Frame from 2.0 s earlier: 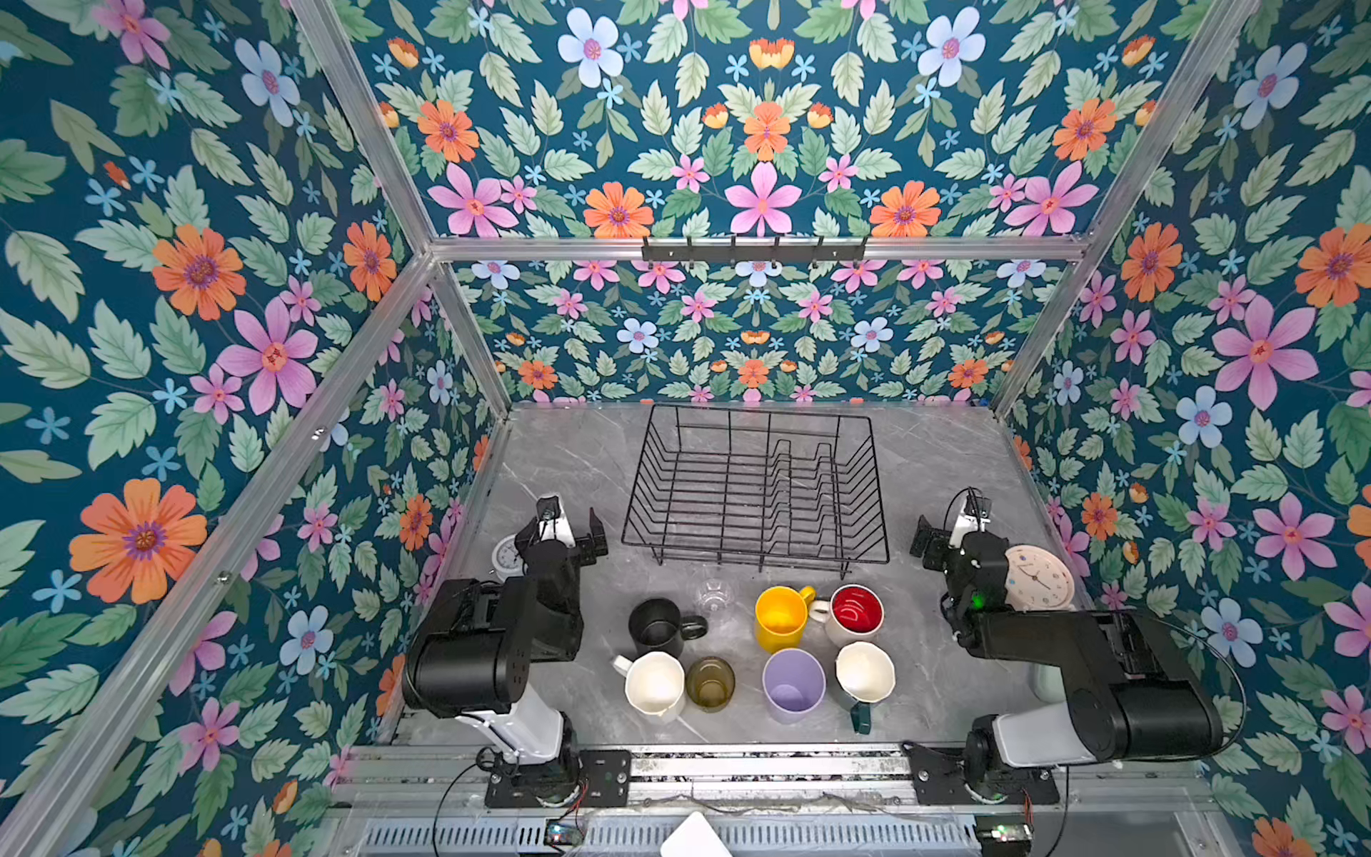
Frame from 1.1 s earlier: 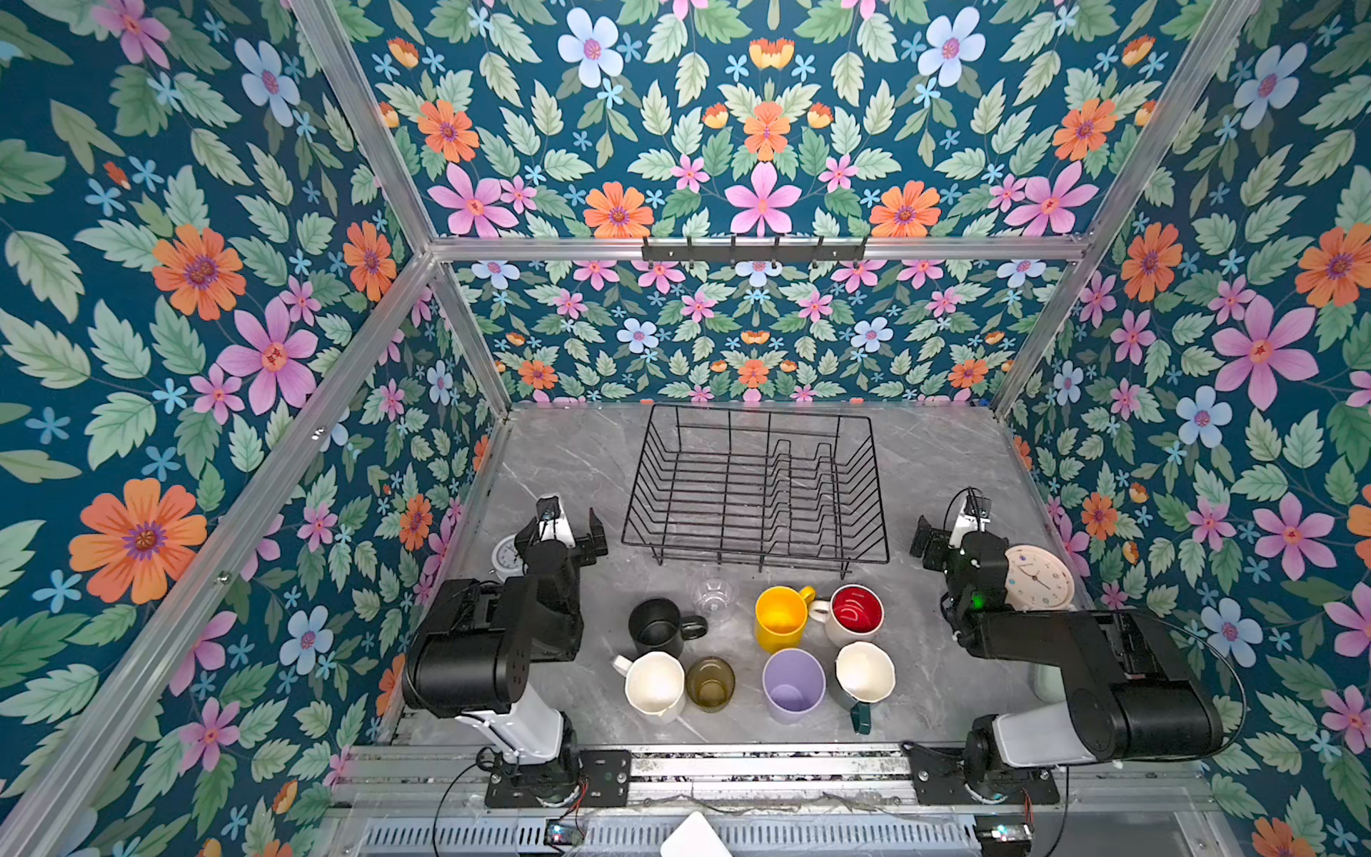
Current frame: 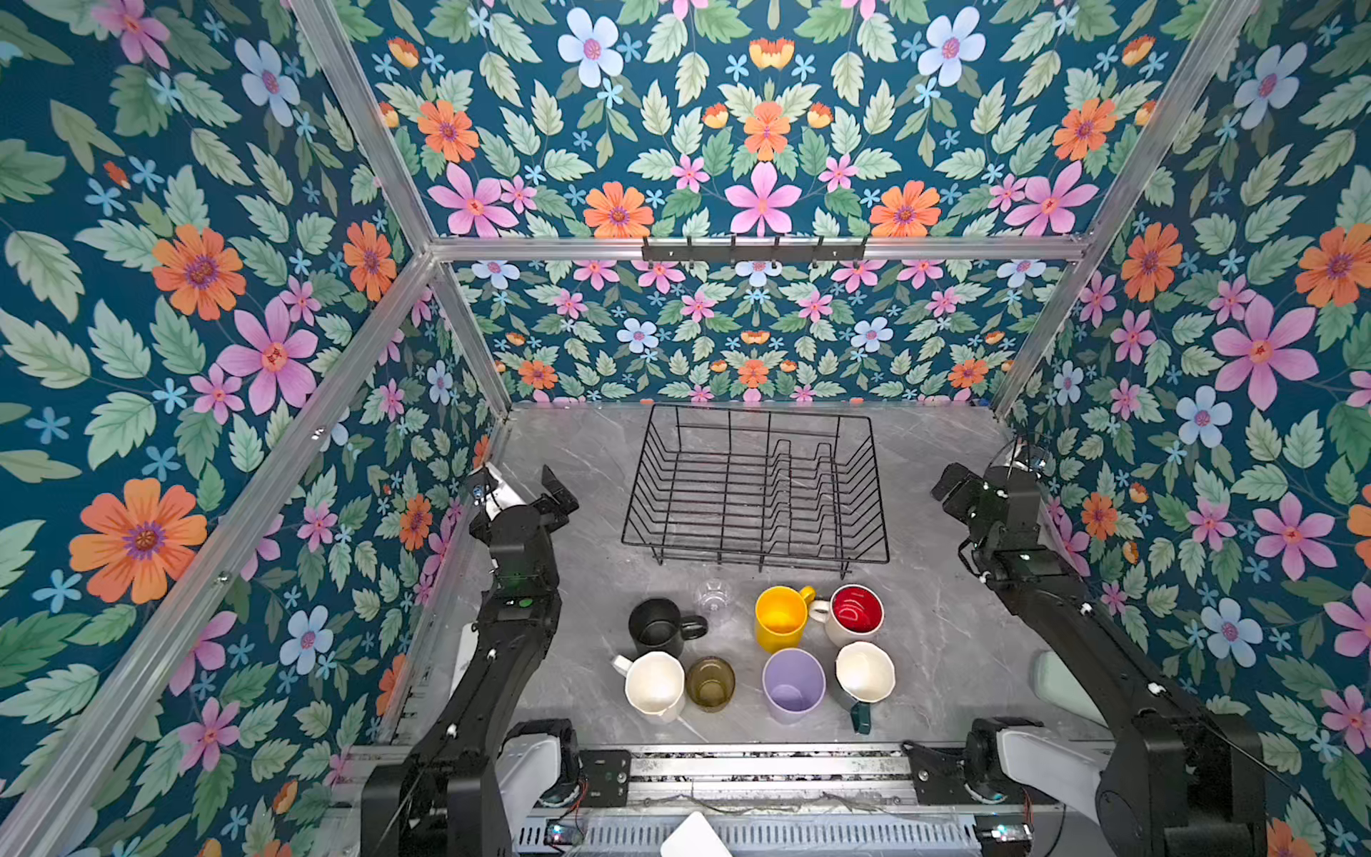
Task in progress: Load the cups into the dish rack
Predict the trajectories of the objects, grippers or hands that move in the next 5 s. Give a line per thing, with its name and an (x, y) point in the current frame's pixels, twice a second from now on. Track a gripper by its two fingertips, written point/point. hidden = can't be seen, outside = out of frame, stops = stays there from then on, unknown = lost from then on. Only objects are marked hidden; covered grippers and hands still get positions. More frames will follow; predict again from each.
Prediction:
black mug: (660, 628) (660, 628) (660, 628) (660, 628) (660, 628) (660, 628) (660, 628) (659, 620) (658, 590) (678, 521) (740, 471)
robot's left gripper: (493, 499)/(545, 469) (536, 536)/(582, 514) (584, 603)/(619, 586) (610, 618)/(646, 608) (623, 626)/(655, 618) (628, 629)/(652, 624) (632, 628)/(641, 625) (630, 627)/(633, 626) (624, 598)/(627, 598) (657, 527)/(659, 527) (721, 469)/(722, 468)
robot's right gripper: (949, 470)/(997, 499) (924, 470)/(966, 495) (897, 478)/(941, 498) (898, 477)/(942, 497) (897, 476)/(941, 496) (897, 478)/(941, 497) (896, 479)/(941, 498) (896, 479)/(941, 498) (896, 474)/(940, 493) (889, 459)/(930, 475) (863, 469)/(886, 459)

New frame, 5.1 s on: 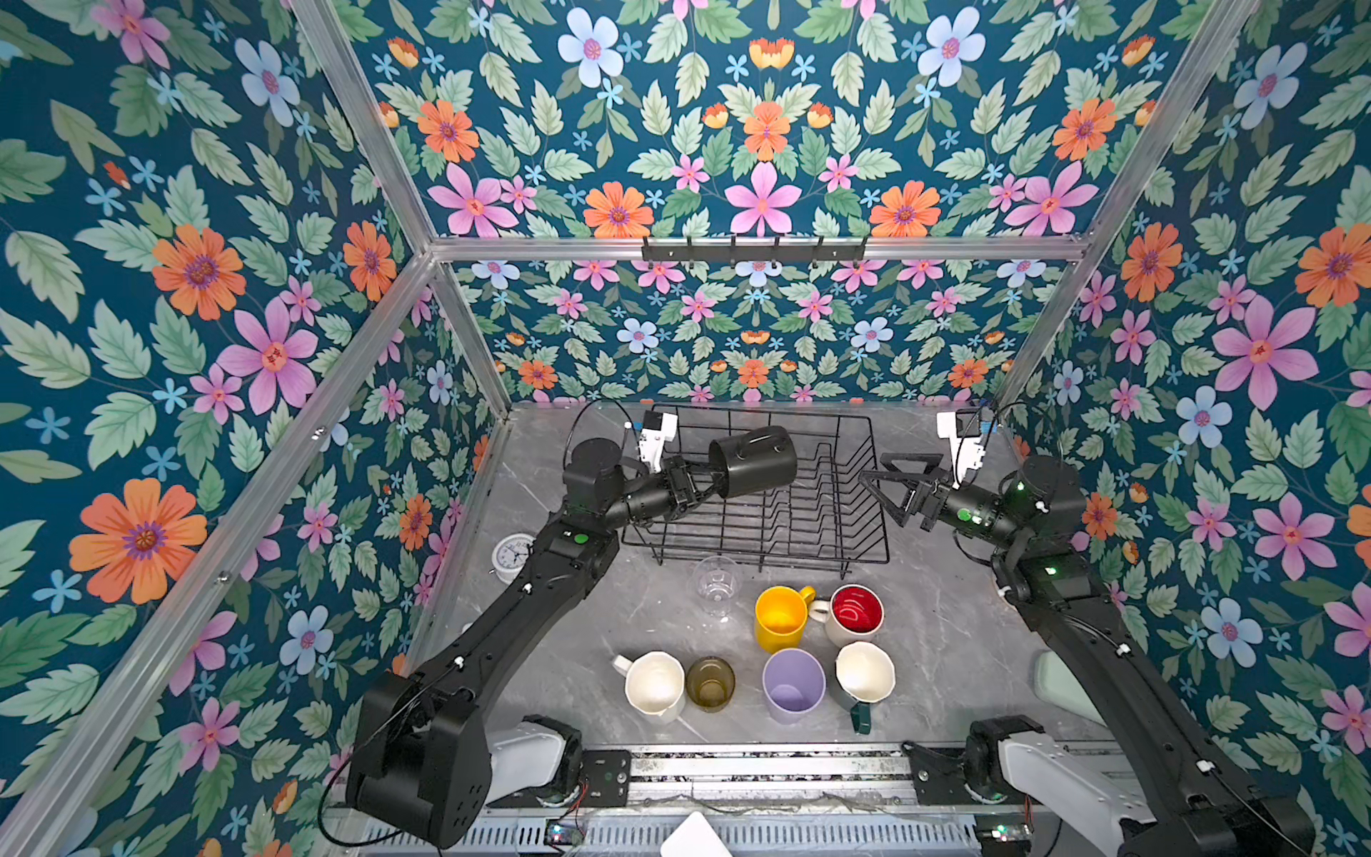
black mug: (752, 461) (758, 479) (765, 497) (768, 498) (769, 499) (767, 496) (767, 493) (765, 491) (775, 478) (810, 461) (843, 450)
robot's left gripper: (729, 470)/(729, 469) (745, 487)/(745, 486) (750, 508)/(750, 506) (753, 517)/(753, 515) (755, 517)/(755, 515) (755, 517)/(754, 514) (754, 516)/(754, 513) (754, 514)/(754, 512) (754, 522)/(749, 501) (727, 501)/(724, 479) (664, 476)/(694, 469)
robot's right gripper: (862, 473)/(881, 458) (846, 496)/(852, 454) (814, 499)/(813, 448) (788, 511)/(784, 461) (773, 520)/(767, 472) (765, 520)/(758, 473) (759, 514)/(752, 478) (758, 514)/(752, 477) (761, 504)/(760, 468) (804, 461)/(820, 439) (829, 454)/(865, 446)

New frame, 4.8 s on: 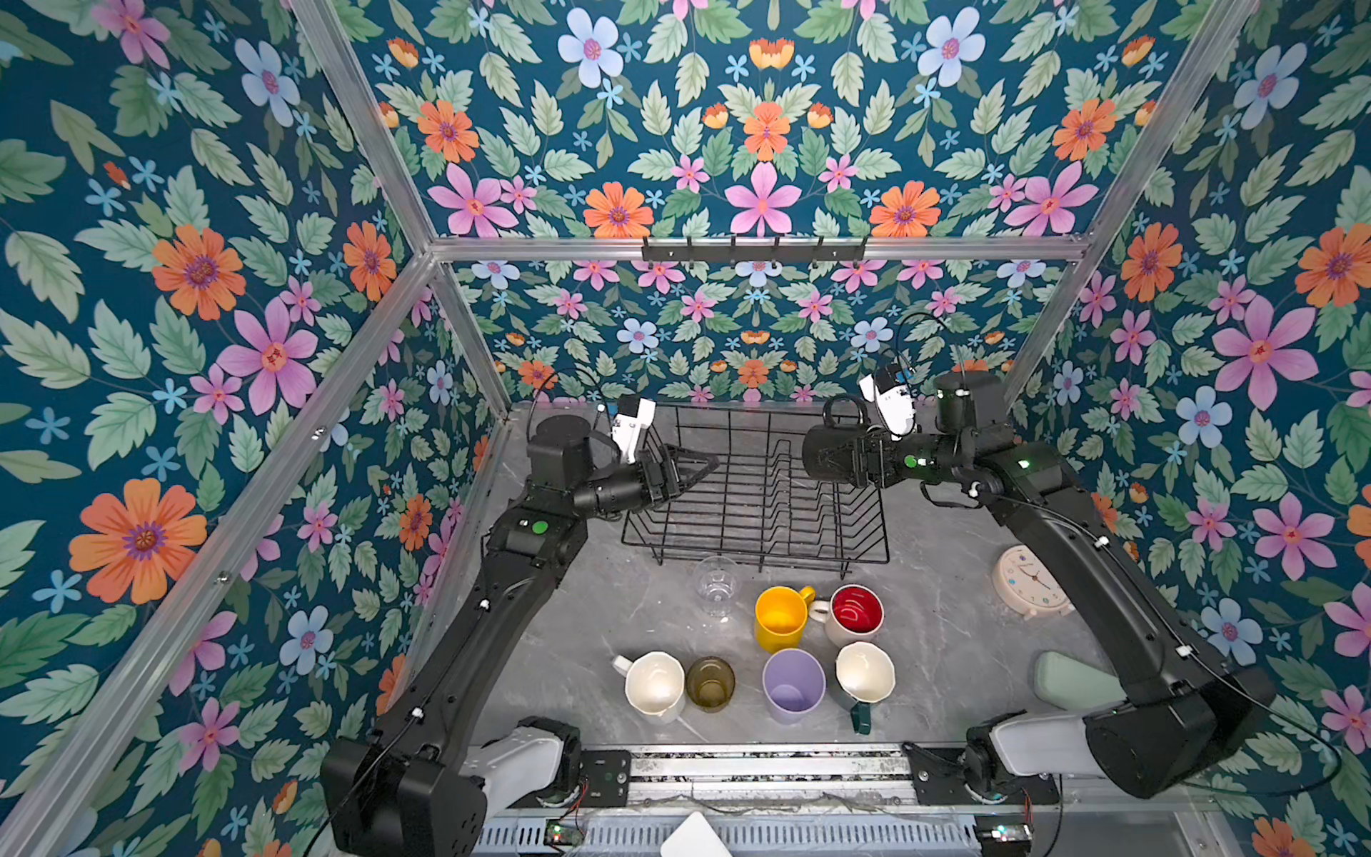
robot's left gripper: (697, 472)/(716, 460) (605, 473)/(651, 468) (558, 488)/(616, 478) (540, 502)/(599, 489) (532, 508)/(592, 493) (532, 513)/(592, 497) (533, 516)/(592, 500) (531, 520)/(590, 503) (527, 525)/(586, 505) (523, 529)/(582, 508) (517, 540)/(575, 513)
robot's right gripper: (822, 455)/(853, 445) (832, 451)/(871, 440) (829, 451)/(866, 436) (820, 459)/(853, 441) (819, 463)/(850, 443) (816, 467)/(845, 448) (812, 476)/(841, 457) (811, 479)/(840, 461) (810, 481)/(840, 463) (808, 475)/(844, 456) (811, 453)/(854, 435)

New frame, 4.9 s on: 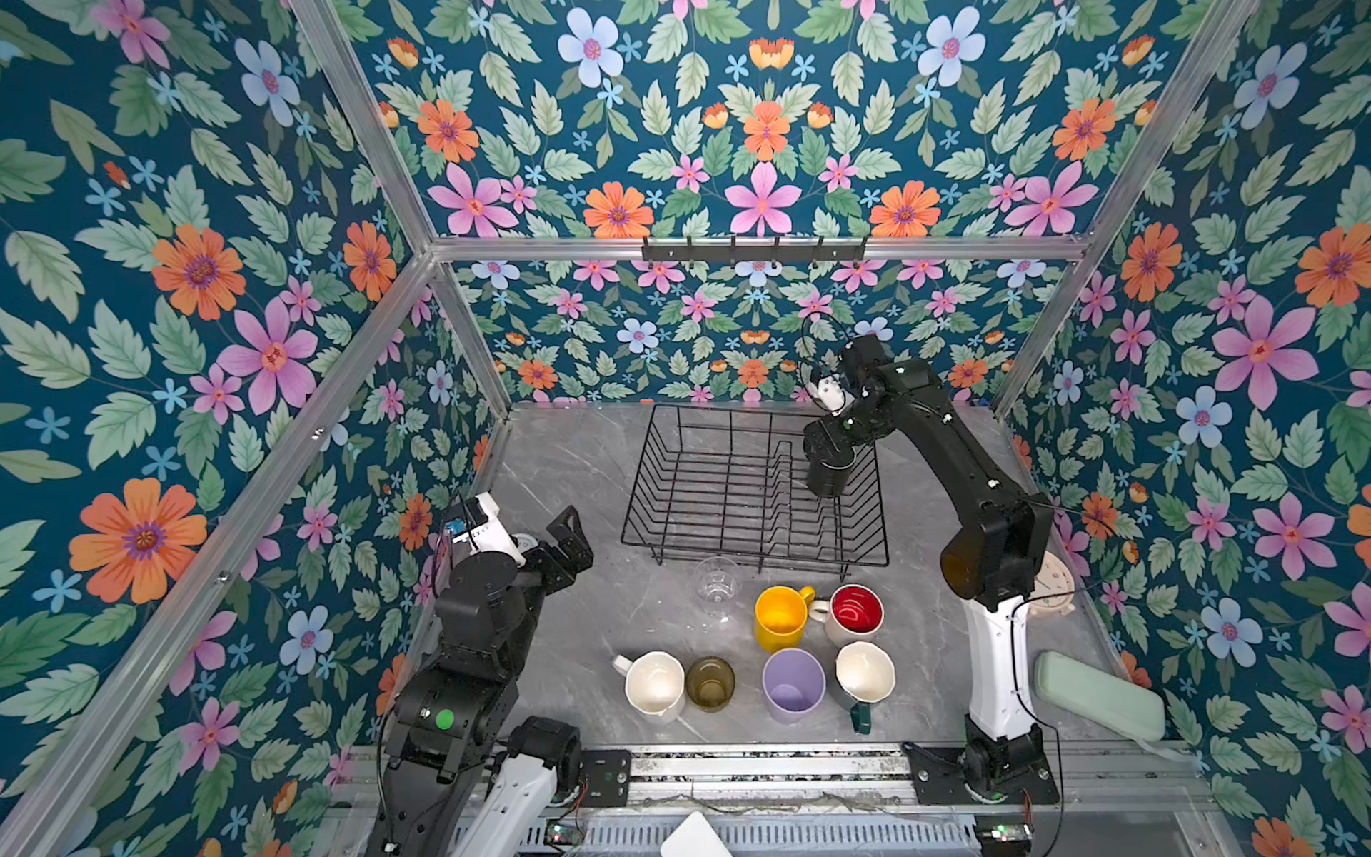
white mug: (653, 683) (653, 683) (653, 683) (653, 683) (653, 683) (653, 683) (653, 683) (654, 684) (655, 685) (657, 678) (661, 650)
robot's left gripper: (517, 537)/(576, 511) (550, 561)/(603, 540) (605, 581)/(647, 577) (623, 594)/(661, 600) (651, 614)/(686, 632) (645, 637)/(676, 661) (642, 641)/(673, 664) (640, 649)/(669, 670) (632, 656)/(661, 672) (637, 661)/(654, 670) (647, 668)/(649, 669)
robot's right gripper: (810, 454)/(851, 435) (824, 465)/(872, 453) (840, 487)/(891, 476) (834, 486)/(884, 474) (836, 487)/(886, 475) (839, 489)/(890, 476) (841, 488)/(892, 475) stops

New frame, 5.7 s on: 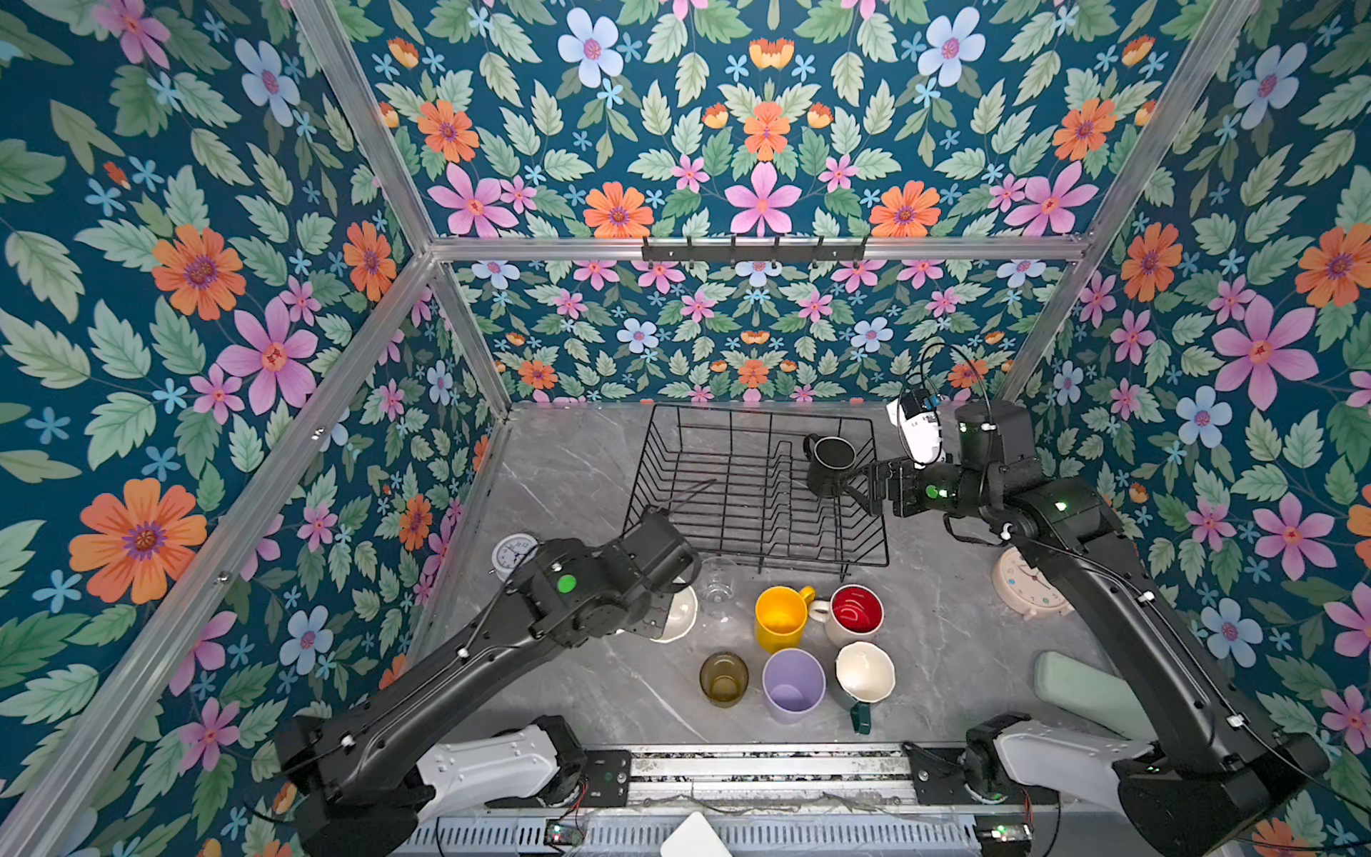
white mug: (666, 613) (685, 527) (754, 521) (762, 519) (770, 517) (773, 516) (773, 516) (773, 516) (775, 512) (795, 494) (821, 478)
robot's left gripper: (641, 598)/(645, 599) (662, 528)/(665, 528) (729, 517)/(731, 516) (748, 511)/(749, 510) (752, 510)/(754, 510) (753, 511)/(754, 511) (755, 513)/(756, 513) (756, 514)/(757, 514) (757, 508)/(759, 508) (734, 506)/(750, 506) (641, 492)/(684, 481)
robot's right gripper: (841, 479)/(886, 470) (845, 466)/(866, 465) (849, 477)/(855, 467) (828, 499)/(830, 481) (802, 508)/(802, 489) (777, 523)/(776, 503) (774, 528)/(769, 512) (775, 531)/(769, 512) (778, 525)/(774, 506) (789, 506)/(792, 491) (815, 481)/(832, 471)

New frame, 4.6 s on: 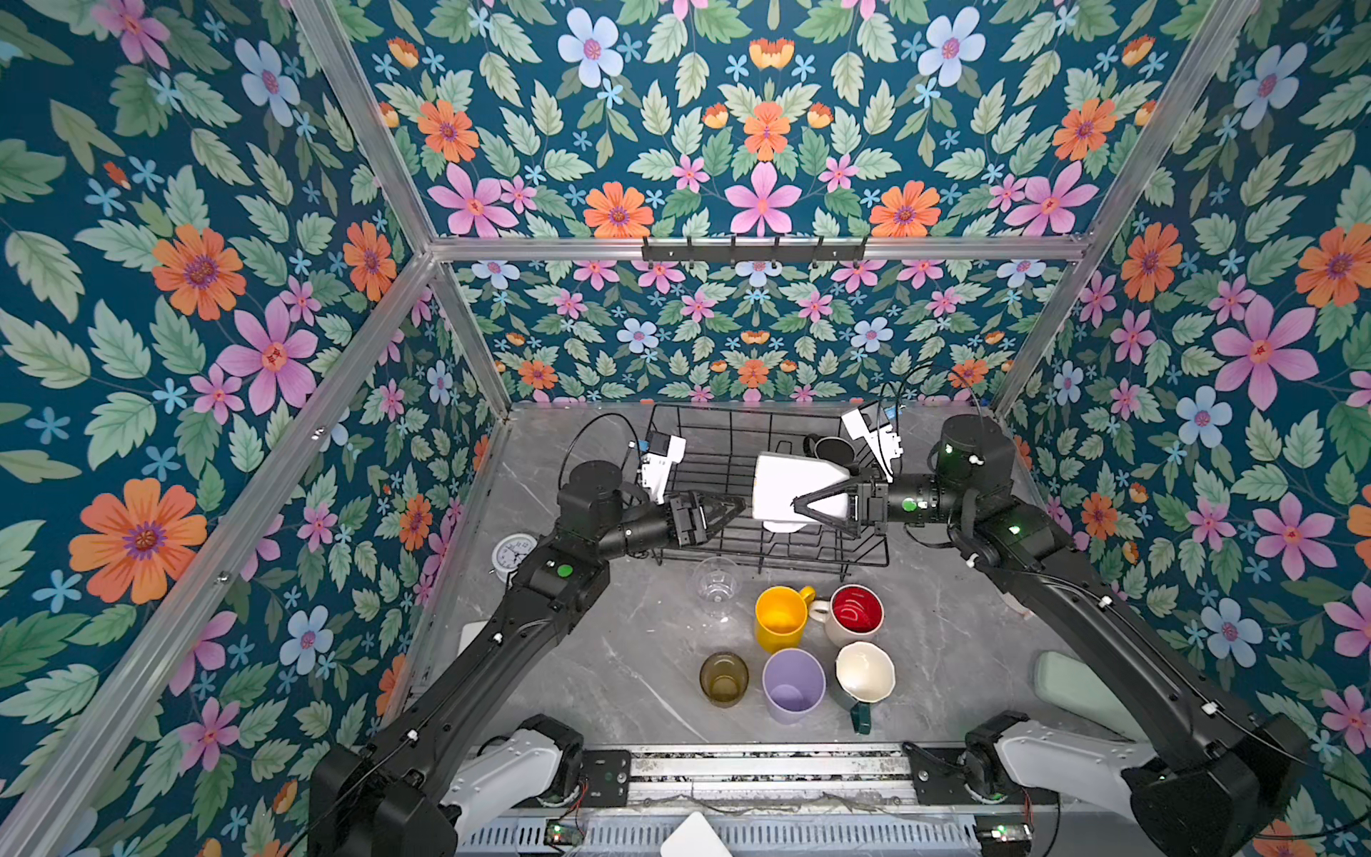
white mug: (799, 491) (823, 476) (828, 468) (821, 459) (808, 453) (800, 454) (796, 458) (791, 462) stops
robot's left gripper: (722, 503)/(742, 502) (617, 494)/(665, 481) (560, 514)/(614, 495) (548, 522)/(602, 501) (535, 534)/(590, 511) stops
robot's right gripper: (797, 501)/(801, 486) (817, 475)/(837, 468) (820, 469)/(852, 467) (806, 460)/(843, 454) (792, 451)/(830, 442) (786, 457)/(823, 446) (781, 463)/(816, 451) (775, 468)/(810, 456) (773, 470)/(807, 458) (772, 472)/(805, 459) (770, 481)/(809, 465)

